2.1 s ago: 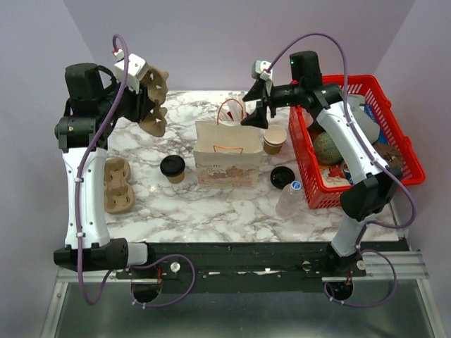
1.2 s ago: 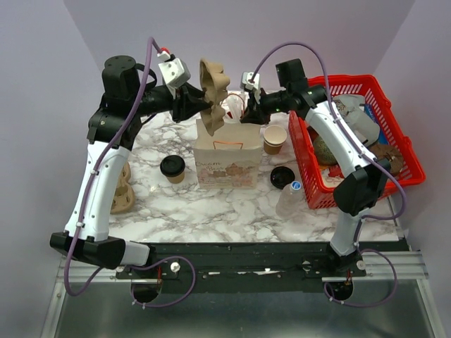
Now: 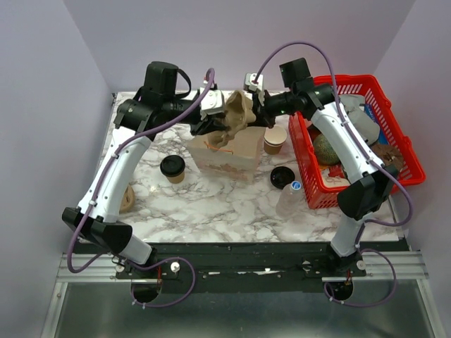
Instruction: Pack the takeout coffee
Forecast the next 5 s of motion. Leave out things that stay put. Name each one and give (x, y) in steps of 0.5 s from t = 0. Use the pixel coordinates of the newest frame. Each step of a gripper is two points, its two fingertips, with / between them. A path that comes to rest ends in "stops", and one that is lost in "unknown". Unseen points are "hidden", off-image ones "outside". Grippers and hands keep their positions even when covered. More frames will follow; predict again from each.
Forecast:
brown pulp cup carrier: (232, 119) (230, 122) (231, 127) (234, 128) (236, 140) (241, 145) (242, 152) (242, 157) hidden hidden hidden
paper bag with orange handles: (227, 151) (227, 151) (229, 150) (233, 149) (235, 151) (238, 151) (240, 152) (243, 153) (243, 150) stops
robot's left gripper: (226, 118)/(227, 127) (227, 122)/(227, 130) (229, 121)/(230, 129) (232, 122)/(233, 131) (233, 136)/(232, 144) (240, 140)/(239, 148) (232, 144)/(232, 144) (234, 145)/(234, 145) (218, 107)/(226, 128) (227, 92)/(235, 108) (235, 101)/(239, 110)
robot's right gripper: (245, 124)/(245, 124) (245, 125)/(245, 125) (246, 124)/(246, 124) (247, 125)/(247, 125) (251, 124)/(251, 124) (251, 125)/(251, 125) (251, 127)/(251, 127) (251, 131)/(251, 131) (250, 127)/(254, 113) (253, 111)/(260, 93) (255, 134)/(259, 116)

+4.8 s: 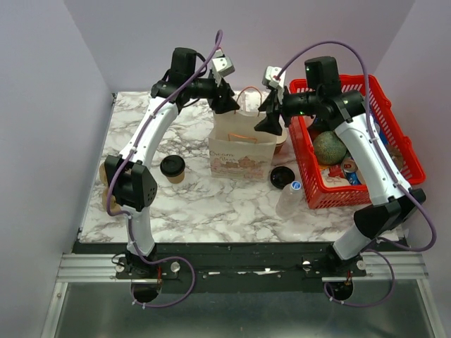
paper bag with orange handles: (242, 146) (242, 148) (237, 165) (230, 163) (235, 149) (238, 148) (241, 149) (243, 145) (242, 146) (253, 161) (253, 161)
robot's left gripper: (234, 94)/(240, 107) (237, 115)/(237, 115) (225, 140)/(225, 140) (227, 160)/(227, 160) (228, 122)/(228, 122) (228, 118)/(228, 118) (230, 115)/(230, 115) (230, 106)/(230, 106) (227, 102)/(227, 102) (217, 111)/(230, 129) (230, 116)/(238, 131)
robot's right gripper: (255, 128)/(258, 110) (256, 133)/(259, 115) (275, 101)/(291, 83) (269, 112)/(284, 95) (263, 144)/(265, 124) (252, 145)/(251, 127) (253, 146)/(253, 140) (252, 123)/(252, 123) (248, 124)/(248, 122) (254, 148)/(252, 124) (258, 149)/(256, 124)

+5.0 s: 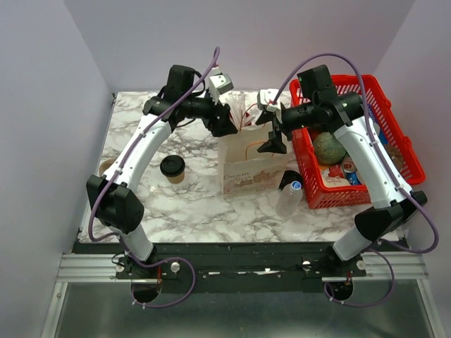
paper bag with orange handles: (254, 161) (248, 155) (242, 153) (242, 171) (241, 169) (238, 153) (236, 146) stops
robot's left gripper: (229, 115)/(238, 130) (242, 125)/(242, 125) (235, 129)/(235, 129) (231, 156)/(231, 156) (233, 158)/(233, 158) (228, 107)/(238, 134) (169, 90)/(190, 107) (175, 138)/(177, 160) (179, 144)/(173, 165) (179, 152)/(173, 171) (178, 158)/(172, 176)
robot's right gripper: (257, 150)/(256, 124) (263, 120)/(274, 88) (266, 99)/(285, 73) (267, 107)/(287, 84) (266, 113)/(285, 91) (262, 99)/(281, 77) (260, 96)/(278, 74) (255, 109)/(269, 86) (257, 114)/(270, 90) (258, 116)/(270, 93) (258, 117)/(270, 94)

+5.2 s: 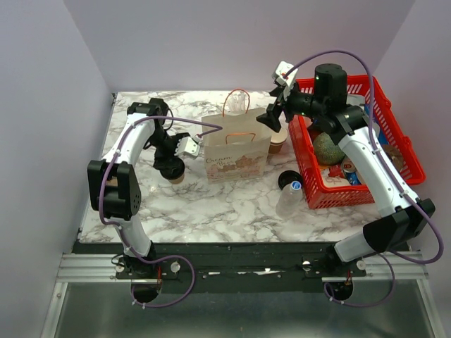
paper bag with orange handles: (236, 146) (236, 146) (236, 146) (236, 146) (236, 146) (236, 146) (236, 147) (233, 146) (228, 150) (225, 157) (225, 160)
coffee cup with black lid: (173, 169) (174, 168) (174, 168) (174, 168) (173, 168) (173, 170) (177, 157) (187, 127) (203, 119) (216, 131) hidden
robot's left gripper: (178, 155)/(172, 173) (178, 155)/(172, 174) (178, 153)/(173, 172) (177, 156)/(173, 172) (176, 157)/(172, 173) (173, 157)/(172, 174) (172, 152)/(176, 170) (172, 109)/(184, 128) (187, 102)/(198, 122) (203, 125)/(209, 149) (219, 143)/(218, 165)
robot's right gripper: (258, 117)/(270, 94) (258, 118)/(270, 95) (258, 118)/(270, 95) (257, 118)/(270, 95) (256, 120)/(268, 97) (245, 114)/(251, 93) (243, 118)/(245, 104) (247, 118)/(247, 118) (245, 124)/(245, 124) (244, 129)/(244, 129) (242, 135)/(242, 135)

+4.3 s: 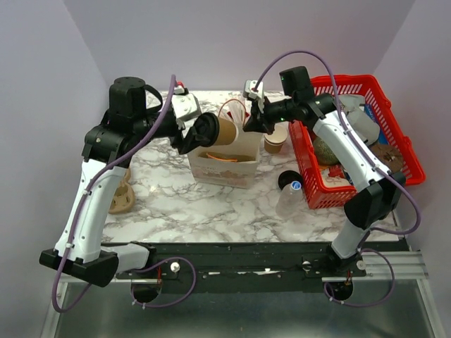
paper bag with orange handles: (225, 156) (225, 159) (225, 161) (225, 163) (225, 168) (223, 171) stops
robot's left gripper: (202, 116)/(210, 138) (213, 131)/(215, 155) (218, 151)/(215, 173) (219, 151)/(215, 172) (215, 156)/(211, 175) (210, 158)/(208, 178) (208, 165)/(205, 184) (209, 161)/(207, 180) (209, 156)/(209, 176) (210, 157)/(209, 176) (208, 152)/(208, 171)
robot's right gripper: (244, 129)/(244, 129) (243, 137)/(243, 137) (242, 133)/(242, 133) (241, 136)/(241, 136) (244, 147)/(244, 147) (240, 149)/(240, 149) (239, 151)/(239, 151) (239, 155)/(239, 155) (238, 155)/(238, 155) stops

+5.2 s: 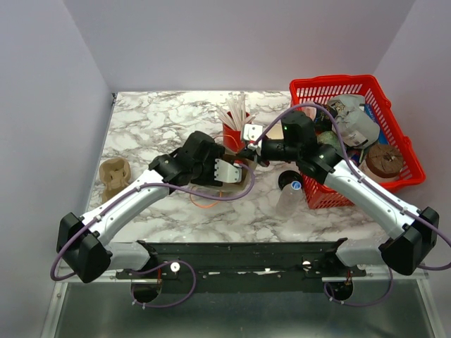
robot's left gripper: (208, 152)/(207, 172) (207, 158)/(202, 177) (207, 157)/(204, 176) (207, 157)/(204, 176) (205, 157)/(202, 177) (207, 159)/(202, 177) (208, 159)/(203, 177) (206, 161)/(202, 180) (209, 161)/(205, 179) (210, 157)/(208, 175) (206, 153)/(206, 172)

